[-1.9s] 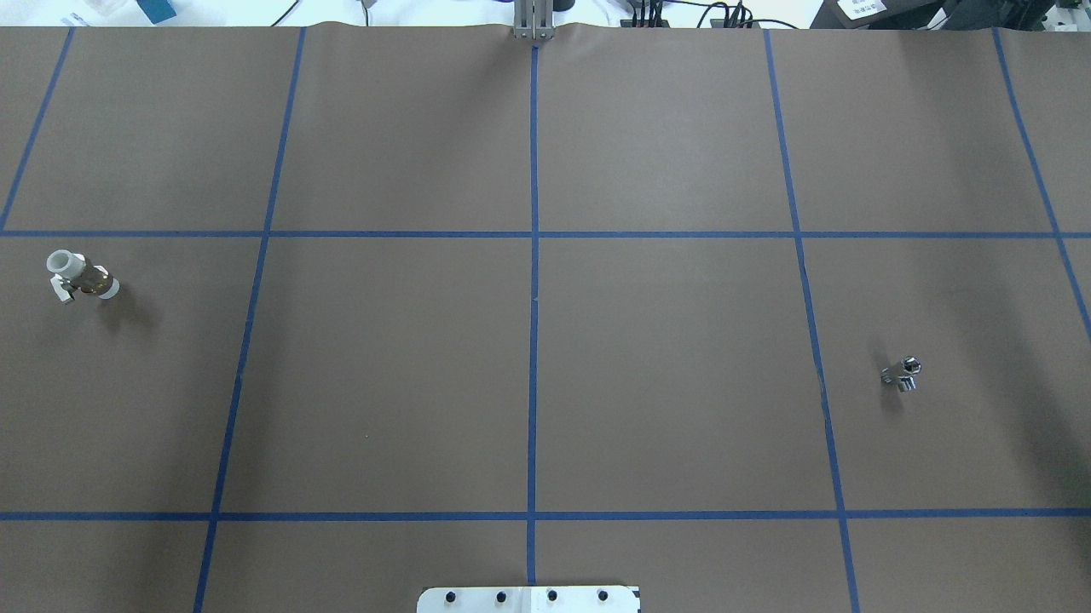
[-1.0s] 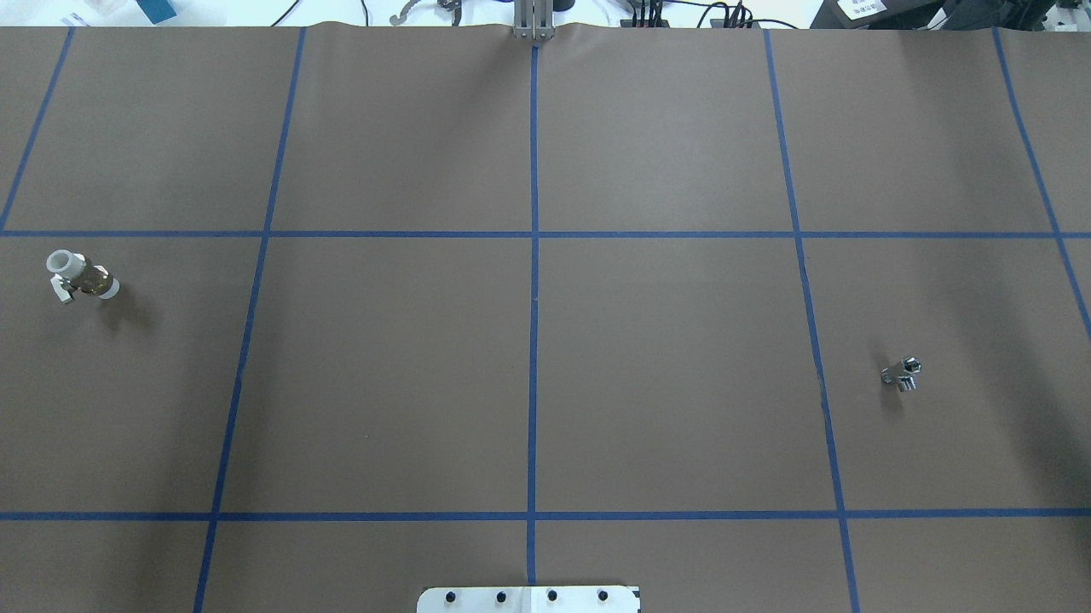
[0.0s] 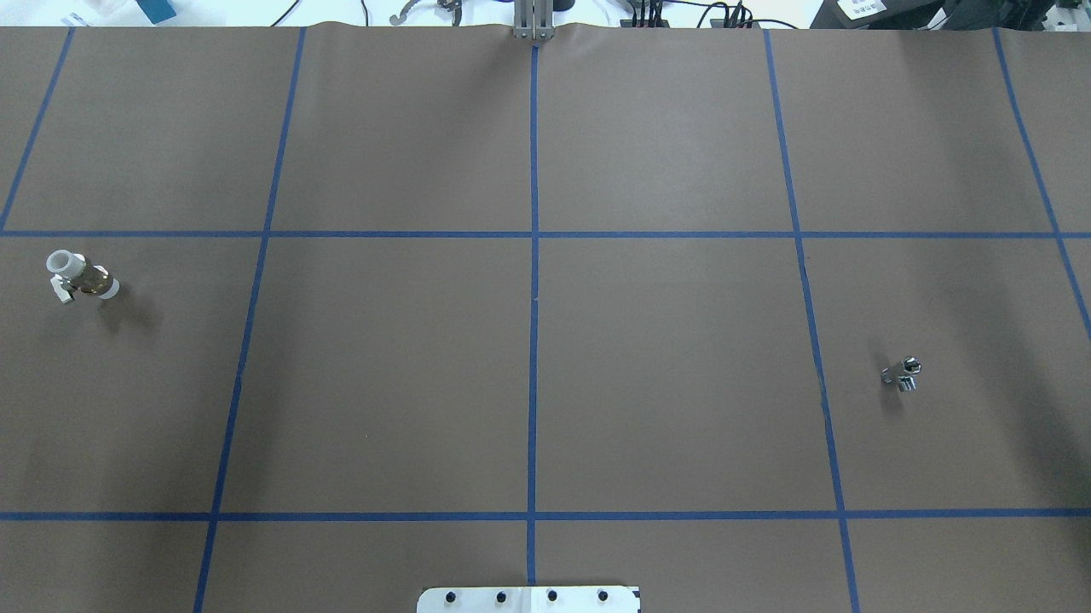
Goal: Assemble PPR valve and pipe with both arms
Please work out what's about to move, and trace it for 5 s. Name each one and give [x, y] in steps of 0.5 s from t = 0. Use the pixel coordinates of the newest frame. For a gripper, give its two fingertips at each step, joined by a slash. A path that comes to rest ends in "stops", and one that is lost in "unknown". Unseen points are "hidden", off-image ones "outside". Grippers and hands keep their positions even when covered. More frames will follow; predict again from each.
white and brass PPR valve: [84, 276] [84, 276] [84, 276] [84, 276] [84, 276] [84, 276] [84, 276] [84, 275] [84, 274] [91, 256] [187, 237]
robot's left gripper: outside outside/[24, 288] [15, 268]/[81, 273] [27, 267]/[90, 273] [34, 268]/[90, 274] [47, 267]/[90, 272] [46, 267]/[89, 271] [47, 267]/[88, 272] [54, 268]/[78, 270] [58, 246]/[84, 248] [154, 218]/[181, 218]

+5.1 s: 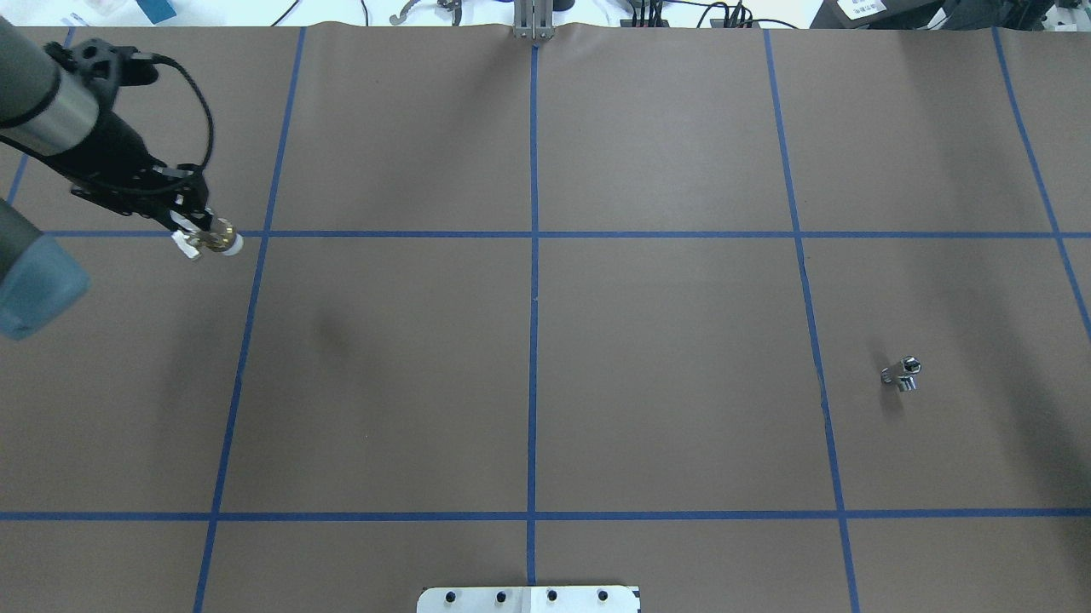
white and brass PPR valve: [206, 233] [388, 291] [463, 317] [517, 319] [521, 315] [525, 310] [528, 308] stops
robot's left gripper: [191, 227]/[218, 226] [380, 285]/[408, 281] [481, 320]/[507, 313] [518, 310]/[544, 304] [521, 302]/[547, 296] [516, 301]/[541, 295] [520, 300]/[545, 292] [520, 300]/[545, 292] [522, 299]/[546, 292] [508, 300]/[559, 284] [457, 306]/[525, 285]

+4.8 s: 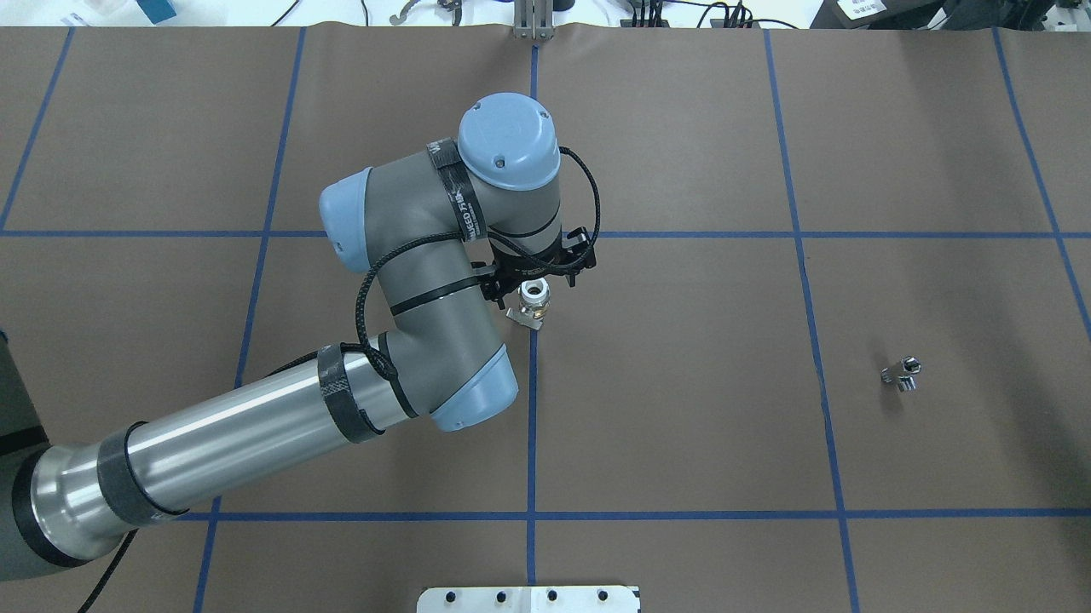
small chrome pipe fitting: [902, 373] [902, 373] [902, 373] [902, 373] [902, 373] [902, 373] [902, 373] [902, 373] [902, 373] [901, 372] [826, 346]
robot's left gripper: [489, 298]/[554, 278] [379, 321]/[450, 308] [277, 334]/[350, 331] [168, 315]/[242, 321] [131, 314]/[206, 321] stops
robot's right gripper: outside [1078, 247]/outside [1010, 252]/[1072, 251] [950, 304]/[1009, 305] [910, 332]/[970, 334] [900, 340]/[960, 343] [886, 351]/[946, 353] [882, 359]/[938, 360] [883, 364]/[929, 364] [894, 366]/[912, 365] [863, 343]/[882, 343]

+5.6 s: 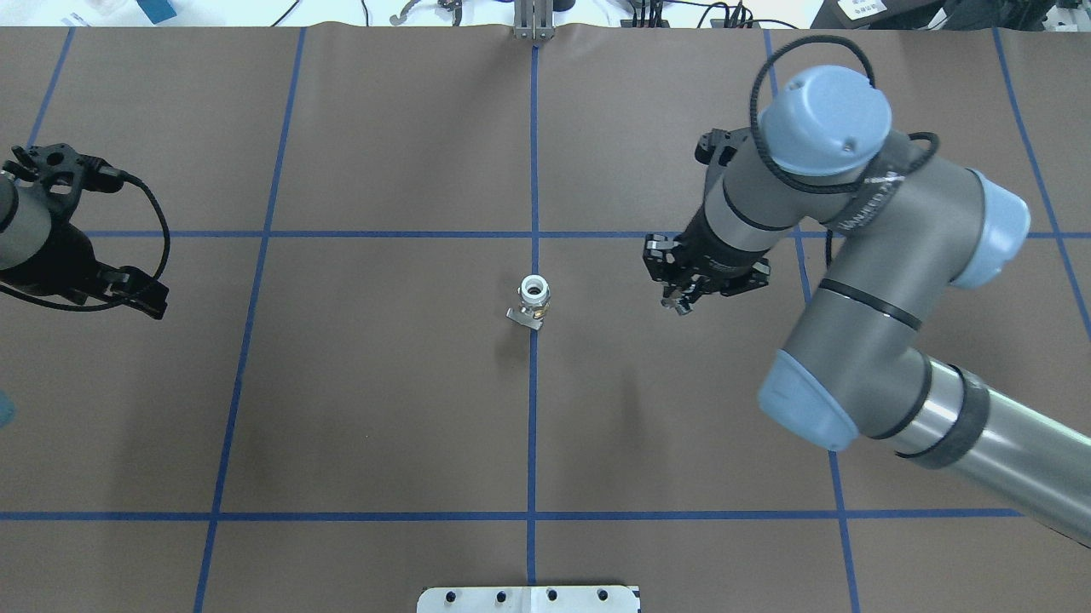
small chrome pipe fitting: [678, 295] [563, 273] [537, 276] stops
robot's left gripper: [84, 295]/[157, 309] [17, 280]/[89, 301] stops
robot's right gripper: [665, 287]/[686, 292] [542, 267]/[563, 274] [527, 270]/[547, 278] stops

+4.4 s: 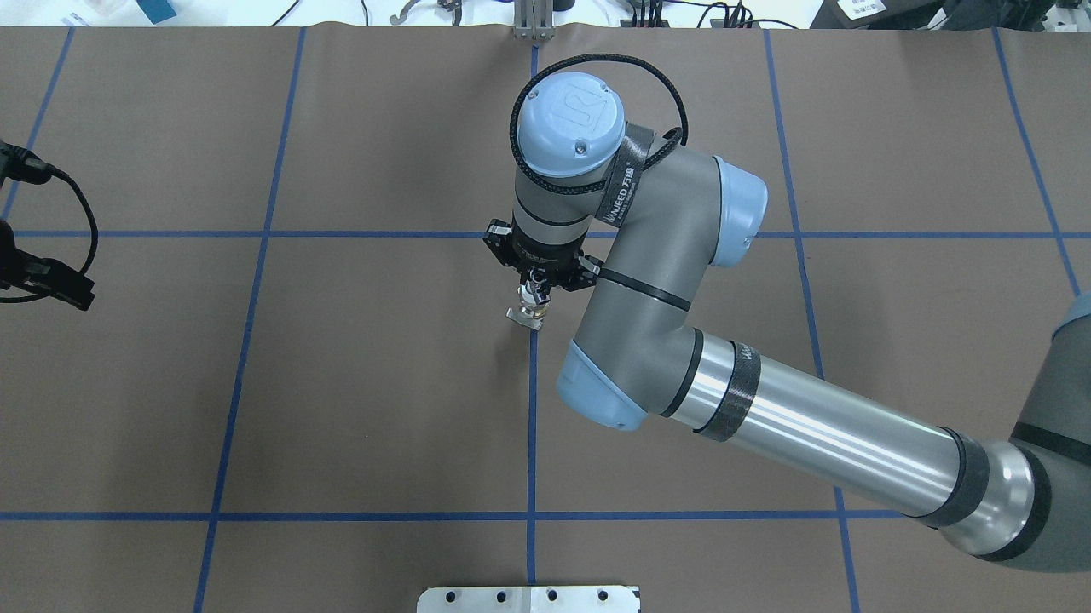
robot's left gripper: [10, 280]/[83, 301] [10, 280]/[83, 300] [11, 280]/[84, 300] [11, 278]/[84, 298] outside/[49, 289] outside outside outside outside stops
robot's right gripper: [528, 276]/[547, 284] [528, 276]/[549, 284] [521, 273]/[558, 287] [513, 262]/[572, 285] [620, 269]/[688, 292] [801, 281]/[869, 292] [1023, 276]/[1089, 279] outside outside outside outside

